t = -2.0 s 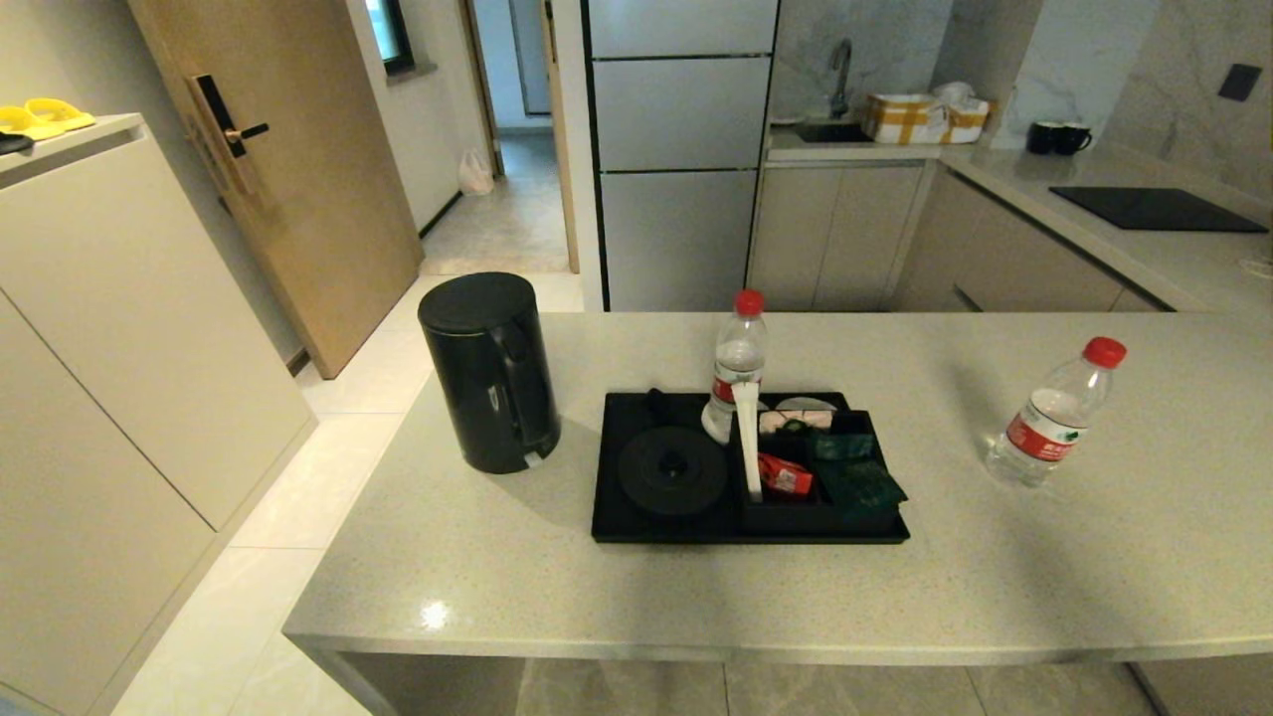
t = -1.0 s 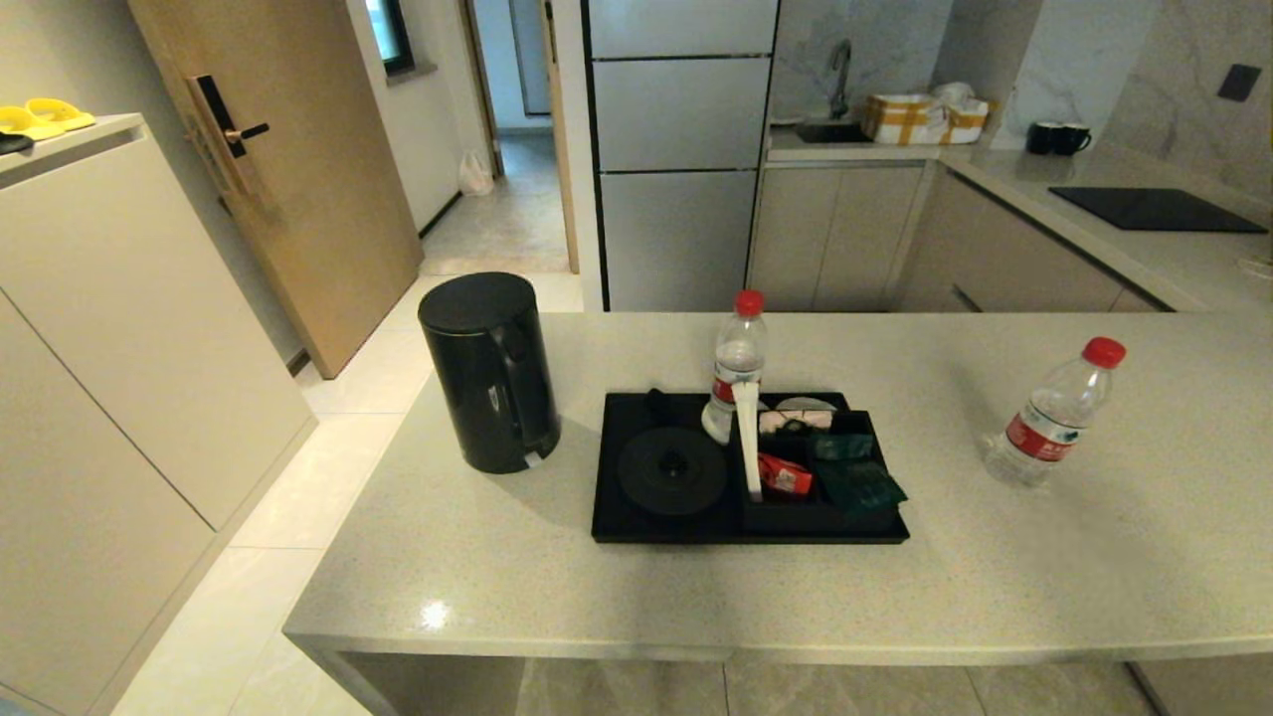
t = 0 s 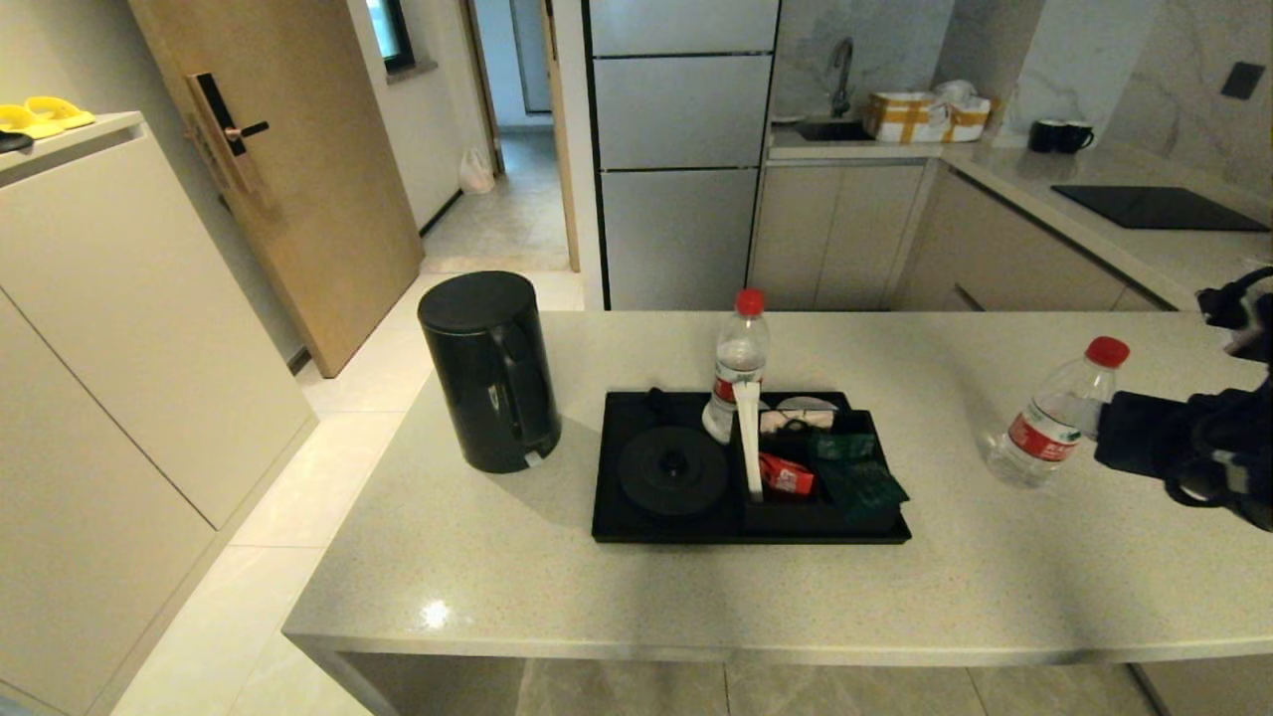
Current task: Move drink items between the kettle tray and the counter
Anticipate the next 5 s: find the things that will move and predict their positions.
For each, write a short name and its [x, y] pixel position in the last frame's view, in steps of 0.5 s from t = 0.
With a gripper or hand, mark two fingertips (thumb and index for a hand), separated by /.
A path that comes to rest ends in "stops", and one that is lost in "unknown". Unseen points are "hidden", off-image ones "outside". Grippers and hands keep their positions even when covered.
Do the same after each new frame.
clear water bottle with red cap: [1052, 418] [1052, 418] [1052, 418] [1052, 416] [1052, 412] [1046, 403] [1040, 378] [1033, 342] [928, 310] [864, 313] [851, 324]
robot's right gripper: [1055, 414]/[1158, 430] [1018, 446]/[1135, 475] [1040, 447]/[1157, 485] [982, 411]/[1081, 439] [988, 398]/[1084, 419] [1002, 405]/[1064, 417] [1020, 390]/[1068, 399] [970, 364]/[1018, 375] [872, 327]/[915, 333] [825, 322]/[863, 324] [806, 334]/[843, 333]

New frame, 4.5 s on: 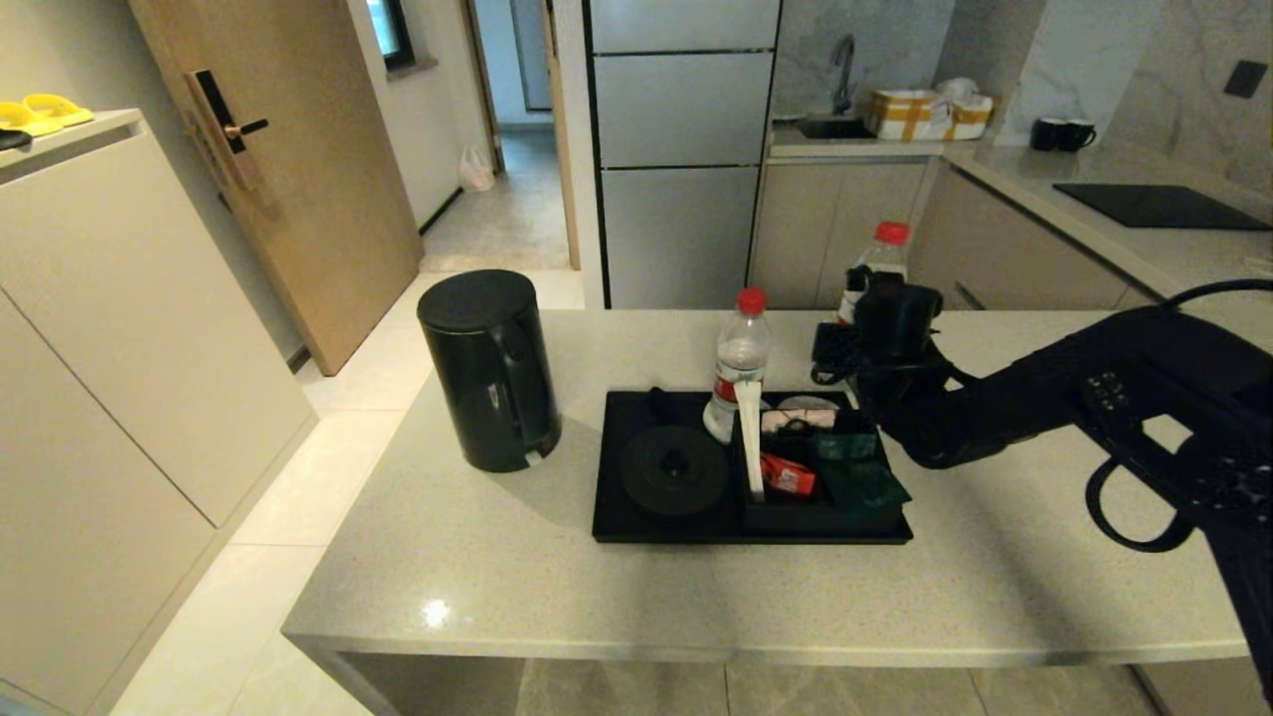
clear water bottle with red cap: [865, 312] [852, 323] [838, 335] [828, 343] [825, 345] [824, 348] [823, 349] [822, 350] [830, 352] [832, 359] [833, 369]
robot's right gripper: [827, 323]/[866, 325] [806, 332]/[843, 331] [802, 357]/[837, 356] [799, 360]/[834, 359] [794, 360]/[829, 361] [793, 367]/[828, 370] [794, 370]/[831, 372] [785, 368]/[844, 371] [786, 356]/[855, 361] [787, 344]/[861, 349] [788, 343]/[868, 350]

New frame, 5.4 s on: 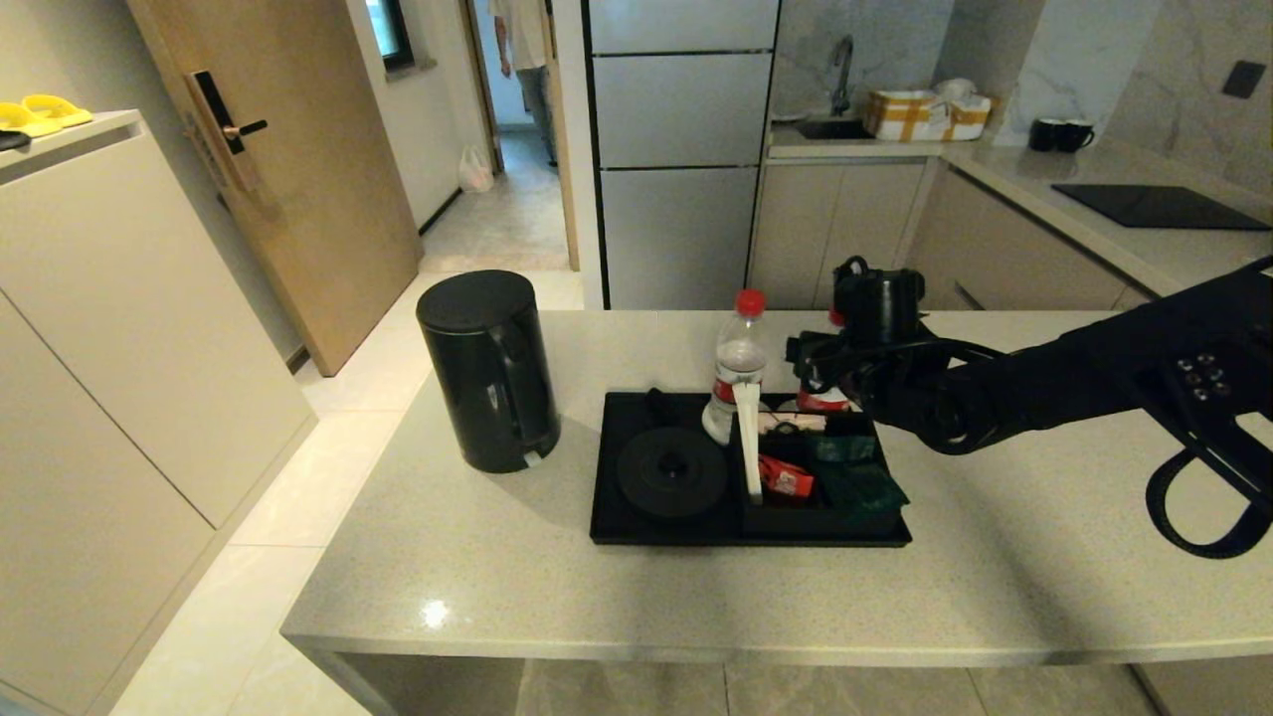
hand on the left: [509, 72]/[507, 78] [492, 75]/[489, 81] [459, 91]/[455, 100] [431, 114]/[429, 123] [397, 146]/[397, 154] [336, 200]/[336, 211] [216, 308]/[216, 320] [96, 415]/[96, 429] outside outside outside
hand on the right: outside outside [541, 76]/[545, 82] [491, 92]/[494, 100] [470, 115]/[473, 125] [501, 150]/[508, 158] [452, 221]/[462, 230] [403, 293]/[415, 302] outside outside outside
robot's right gripper: [782, 343]/[863, 351] [777, 355]/[855, 364] [795, 365]/[879, 373] [830, 382]/[925, 389] [898, 370]/[1012, 380] [1146, 382]/outside outside outside stops

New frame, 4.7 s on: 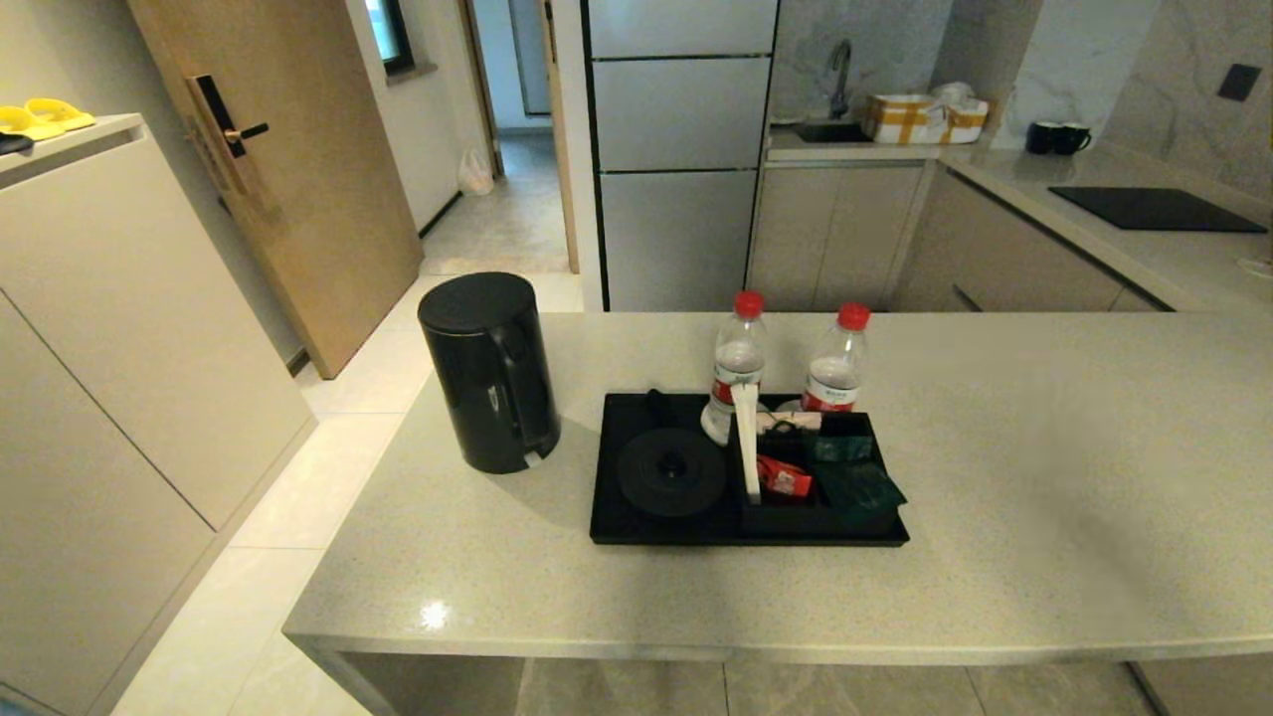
robot's left gripper: outside outside outside outside outside outside outside outside [354, 468]/[357, 469] [455, 467]/[457, 469] [460, 451]/[483, 467]

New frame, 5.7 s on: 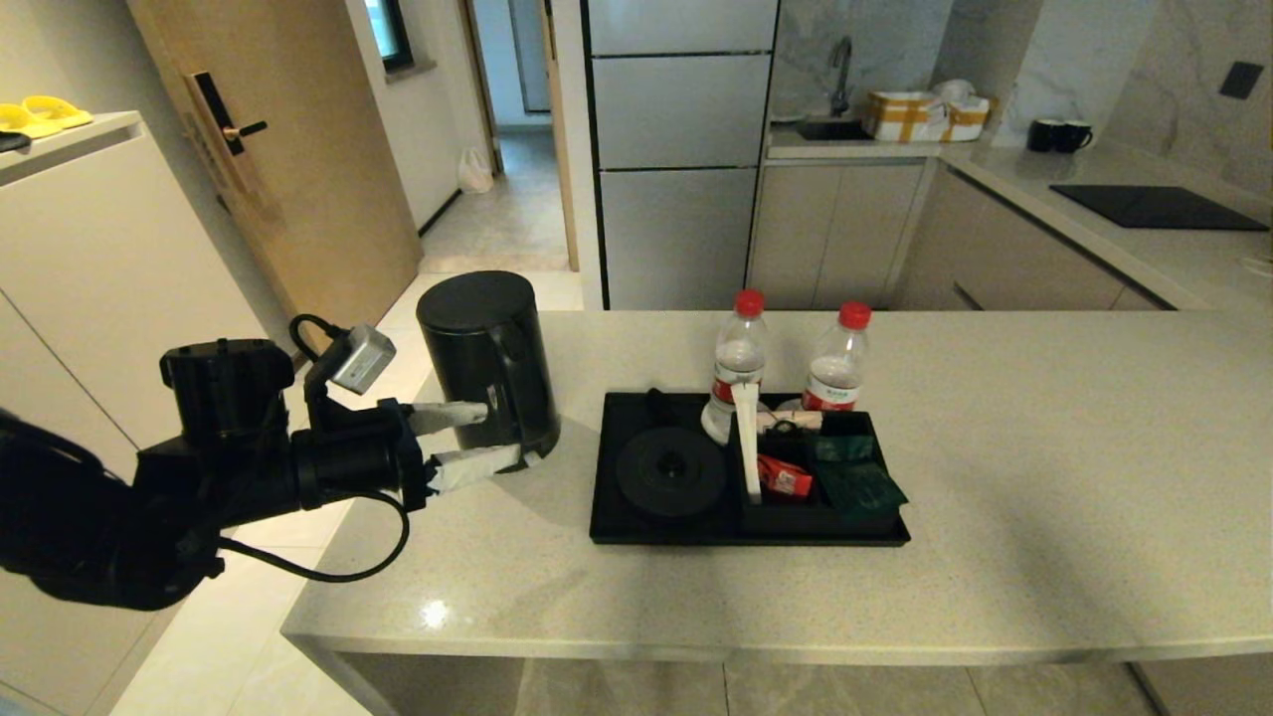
robot's left gripper: [477, 410]/[513, 450] [500, 396]/[536, 441] [521, 399]/[557, 444] [542, 392]/[577, 438] [556, 389]/[593, 434] [560, 401]/[596, 446] [567, 417]/[601, 461] [566, 414]/[602, 458] [564, 409]/[602, 451] [568, 413]/[594, 439] [576, 417]/[585, 427]

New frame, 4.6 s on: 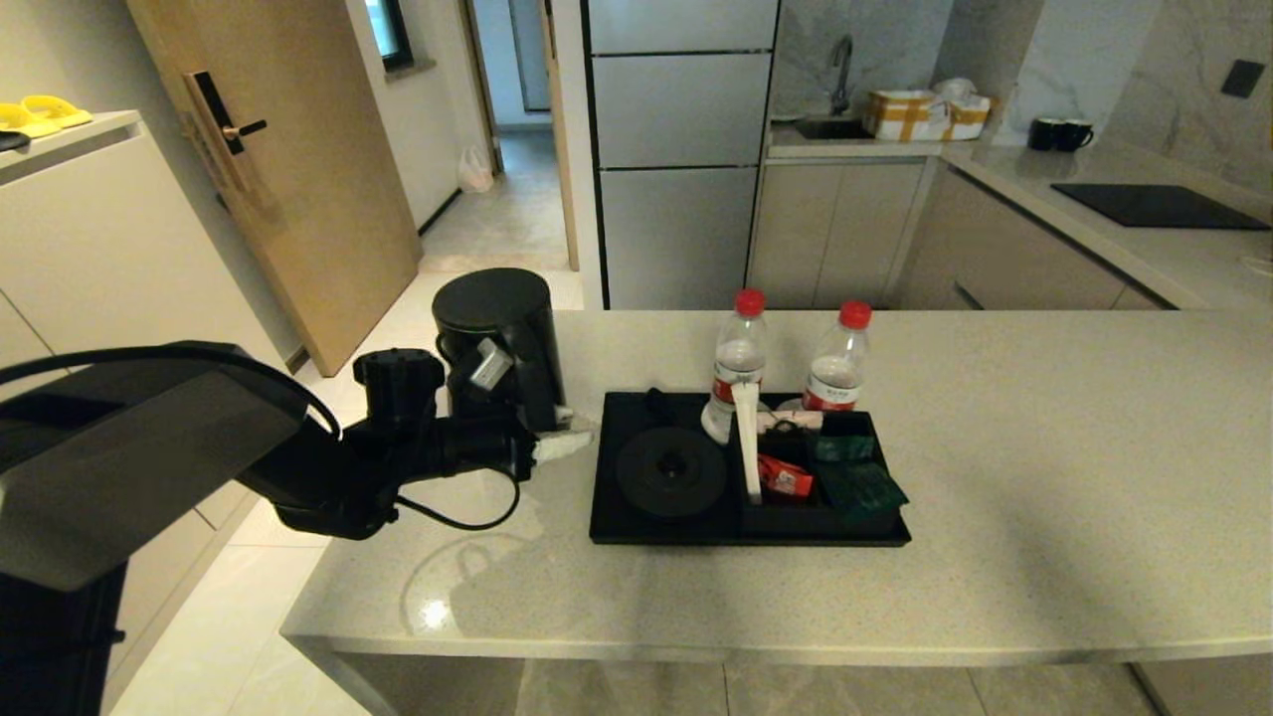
black electric kettle: [501, 366] [507, 368] [516, 376] [524, 383] [525, 364] [562, 357] [610, 364] [641, 372] [643, 366] [647, 362] [661, 361]
robot's left gripper: [570, 414]/[592, 436] [575, 417]/[585, 427] [584, 418]/[593, 430] [597, 410]/[608, 424] [606, 383]/[619, 398] [636, 373]/[651, 390] [686, 387]/[701, 406] [719, 417]/[733, 437] [730, 413]/[746, 433] [704, 371]/[720, 388] [712, 366]/[729, 383]

